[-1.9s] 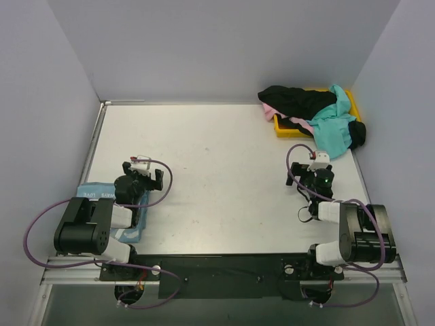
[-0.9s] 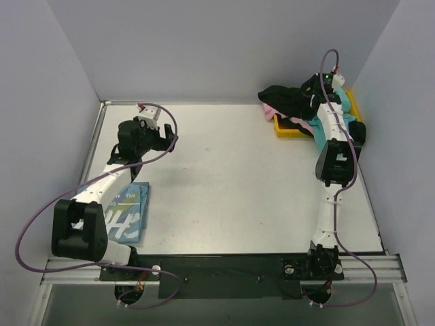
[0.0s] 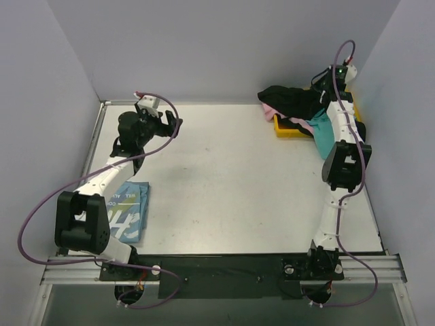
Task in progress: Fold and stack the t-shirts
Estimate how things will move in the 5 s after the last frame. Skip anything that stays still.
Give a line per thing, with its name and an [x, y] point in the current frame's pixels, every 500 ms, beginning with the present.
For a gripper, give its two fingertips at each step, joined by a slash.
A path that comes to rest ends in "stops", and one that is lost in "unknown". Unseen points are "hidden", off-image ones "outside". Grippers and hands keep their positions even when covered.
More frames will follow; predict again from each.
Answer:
black t-shirt: [308, 109] [286, 80] [236, 143] [222, 173] [222, 174] [222, 174] [195, 142] [180, 147] [183, 155] [201, 162] [219, 163]
pink t-shirt: [288, 118] [287, 131] [259, 157] [258, 158] [258, 158] [255, 157] [272, 93] [308, 62] [299, 100] [298, 105] [298, 105]
teal t-shirt: [333, 124] [289, 161] [280, 178] [280, 178] [280, 178] [278, 177] [296, 92] [328, 67] [333, 111] [334, 117] [334, 117]
robot's left gripper: [163, 113]/[182, 119] [157, 116]/[177, 123] [152, 113]/[174, 123] [150, 121]/[171, 132] [209, 176]/[211, 198] [206, 200]/[206, 200] [167, 113]/[167, 113] [173, 121]/[173, 121] [191, 125]/[191, 125] [200, 125]/[200, 125] [190, 111]/[203, 132]
robot's right gripper: [311, 86]/[313, 87] [272, 24]/[275, 23] [227, 58]/[229, 56] [189, 152]/[204, 137] [269, 166]/[293, 171] [271, 177]/[273, 178] [291, 66]/[293, 67] [335, 43]/[338, 45] [285, 107]/[311, 109] [206, 163]/[219, 150] [224, 154]/[226, 152]

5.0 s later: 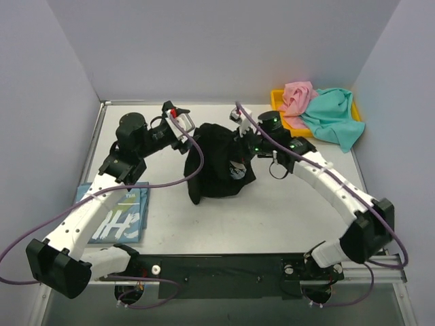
black t-shirt: [218, 162] [232, 167] [220, 162] [214, 159] [219, 169] [223, 176] [223, 176] [221, 149] [253, 134] [240, 177] [226, 178]
robot's left gripper: [190, 112]/[203, 132] [184, 110]/[198, 131] [176, 130]/[192, 145] [165, 154]/[183, 162] [171, 164]/[182, 170] [185, 181]/[196, 188] [185, 190]/[188, 192] [175, 136]/[175, 136] [133, 99]/[133, 99] [136, 98]/[136, 98] [172, 113]/[174, 115]
robot's right gripper: [223, 156]/[225, 155] [224, 124]/[226, 123] [239, 148]/[262, 146] [227, 183]/[238, 183] [234, 164]/[236, 164] [251, 163]/[253, 164] [255, 157]/[257, 157] [280, 108]/[282, 108] [321, 105]/[324, 104] [324, 118]/[327, 117] [260, 103]/[268, 104]

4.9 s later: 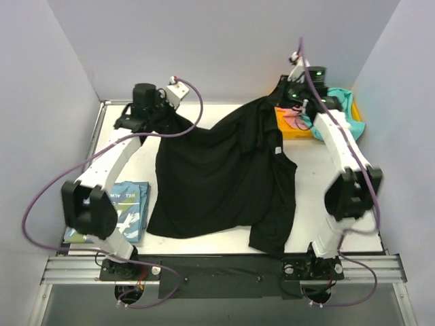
black t-shirt: [226, 179] [222, 177] [222, 177] [222, 177] [229, 163] [242, 159] [244, 148] [222, 75] [232, 102] [234, 153] [228, 164]
robot's left gripper: [171, 111]/[171, 111] [171, 104]/[181, 117] [170, 213]/[168, 233] [160, 222]/[157, 240] [159, 196]/[159, 196] [121, 96]/[121, 96] [126, 71]/[126, 71] [116, 6]/[116, 6] [134, 80]/[134, 80] [146, 190]/[146, 190] [147, 184]/[147, 184]
robot's right gripper: [266, 99]/[269, 99] [270, 122]/[289, 125] [285, 215]/[305, 222] [286, 226]/[291, 229] [293, 182]/[295, 183] [367, 128]/[371, 128] [338, 82]/[341, 83] [330, 15]/[332, 16] [321, 87]/[323, 88] [288, 213]/[289, 214] [289, 194]/[290, 195]

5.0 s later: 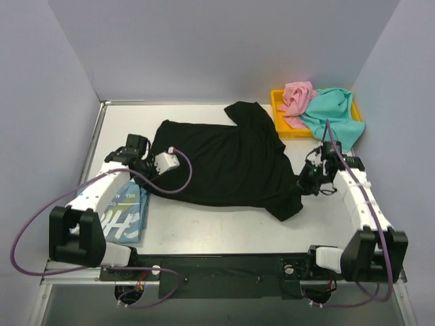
black t-shirt: [228, 164] [228, 158] [228, 156] [228, 156] [228, 156] [240, 166] [237, 188] [236, 193] [236, 193] [238, 189] [239, 188]
robot's left gripper: [148, 180]/[148, 180] [153, 154]/[153, 154] [152, 149]/[154, 153] [153, 142]/[156, 148] [159, 170]/[160, 180] [170, 187]/[170, 187] [165, 218]/[163, 227] [160, 164]/[164, 173] [155, 162]/[160, 168] [158, 164]/[158, 164] [159, 158]/[161, 161]
robot's right gripper: [288, 191]/[290, 192] [284, 157]/[286, 158] [275, 152]/[283, 154] [291, 163]/[305, 169] [290, 190]/[293, 192] [312, 197]/[313, 199] [316, 210]/[322, 221] [299, 163]/[314, 167] [293, 169]/[297, 169] [307, 168]/[310, 169] [288, 144]/[305, 143]

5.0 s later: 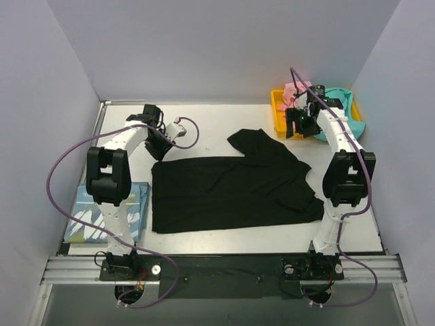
robot's left gripper: [159, 156]/[162, 160] [159, 153]/[162, 158] [177, 162]/[179, 166] [164, 203]/[165, 206] [163, 204]/[164, 207] [162, 204]/[164, 207] [162, 203]/[164, 207] [164, 192]/[167, 198] [161, 224]/[162, 233] [161, 225]/[161, 225] [153, 224]/[153, 224]
robot's right gripper: [286, 138]/[302, 137] [252, 136]/[264, 135] [279, 139]/[295, 140] [314, 182]/[328, 192] [301, 170]/[313, 177] [308, 160]/[310, 160] [301, 152]/[313, 155] [320, 186]/[331, 195] [316, 200]/[318, 203] [318, 210]/[320, 212] [321, 222]/[322, 224]

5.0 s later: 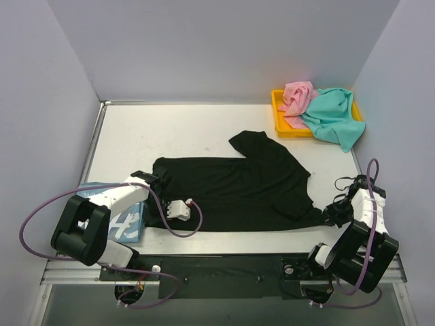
robot's left gripper: [153, 224]/[153, 224] [163, 204]/[162, 219] [198, 184]/[197, 196] [192, 189]/[191, 201] [191, 187]/[191, 199] [191, 186]/[191, 198] [189, 187]/[189, 200] [186, 186]/[186, 199] [184, 185]/[185, 198] [183, 184]/[184, 197] [204, 172]/[206, 178]
robot's right gripper: [321, 222]/[322, 225] [325, 198]/[334, 210] [305, 203]/[315, 211] [298, 197]/[300, 198] [283, 175]/[285, 176] [269, 157]/[282, 161] [290, 198]/[302, 204] [291, 199]/[293, 200] [271, 177]/[273, 177] [253, 179]/[259, 180] [277, 164]/[287, 168]

